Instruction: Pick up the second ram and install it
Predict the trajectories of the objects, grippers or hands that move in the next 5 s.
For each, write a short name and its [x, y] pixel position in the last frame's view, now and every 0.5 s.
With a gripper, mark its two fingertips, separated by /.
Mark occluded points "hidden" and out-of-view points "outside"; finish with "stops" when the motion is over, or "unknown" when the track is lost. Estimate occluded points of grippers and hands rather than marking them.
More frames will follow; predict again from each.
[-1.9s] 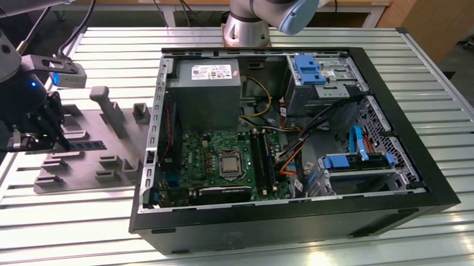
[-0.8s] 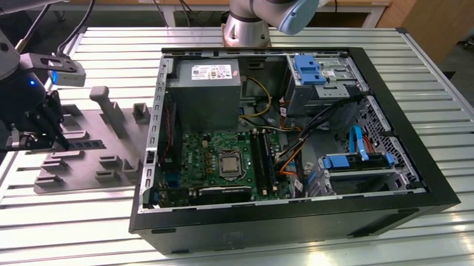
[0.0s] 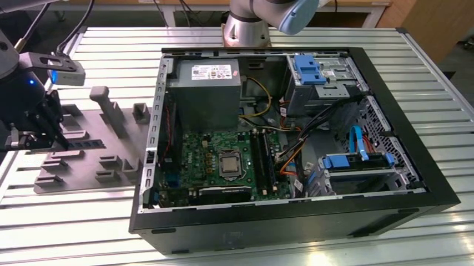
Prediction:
RAM stick: [65, 147] [65, 147] [65, 146] [65, 146] [64, 145] [64, 144] [63, 144] [62, 143] [60, 141] [55, 135] [51, 130]
gripper: [65, 148]/[64, 150] [64, 148]/[64, 150] [64, 148]/[63, 150] [64, 148]/[63, 150] [64, 147]/[63, 149] [63, 147]/[62, 148] [62, 146]/[62, 148] [62, 146]/[61, 147] [60, 143]/[59, 145] [54, 137]/[53, 139] [48, 131]/[47, 133]

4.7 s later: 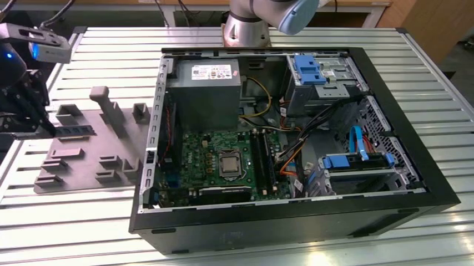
RAM stick: [53, 133] [49, 128] [44, 124] [40, 119] [36, 114] [31, 109] [27, 103] [23, 99] [18, 95] [14, 91] [12, 88]
gripper: [52, 135]/[51, 137] [46, 129]/[45, 131] [42, 125]/[41, 127] [39, 121]/[38, 123] [36, 118]/[34, 120] [31, 113]/[30, 115] [27, 109]/[26, 111] [23, 105]/[22, 107] [18, 100]/[17, 102] [14, 96]/[13, 98] [14, 95]/[12, 97]

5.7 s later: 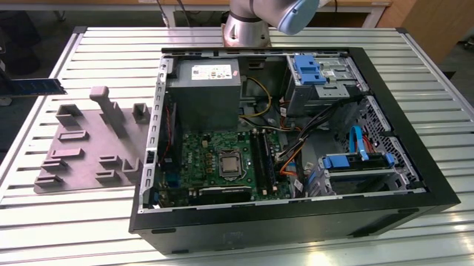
RAM stick: [12, 88] [15, 88] [20, 88] [24, 88] [28, 87] [32, 87] [36, 87] [40, 87] [44, 87] [48, 87] [52, 87]
gripper: [14, 95]/[12, 97] [17, 95]/[16, 97] [22, 95]/[20, 97] [26, 95]/[25, 97] [30, 94]/[29, 96] [35, 94]/[33, 96] [39, 94]/[38, 96] [43, 94]/[42, 96] [47, 94]/[46, 96] [51, 94]/[50, 96] [55, 94]/[54, 96]

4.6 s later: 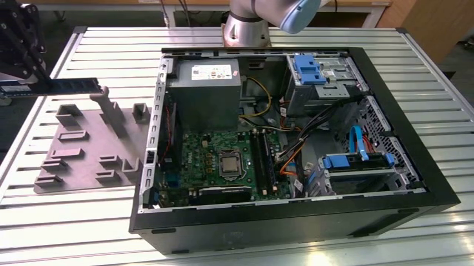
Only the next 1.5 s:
RAM stick: [48, 87] [52, 87] [57, 87] [61, 87]
gripper: [52, 94]/[51, 96] [56, 94]/[55, 96] [59, 94]/[58, 96] [63, 94]/[62, 96]

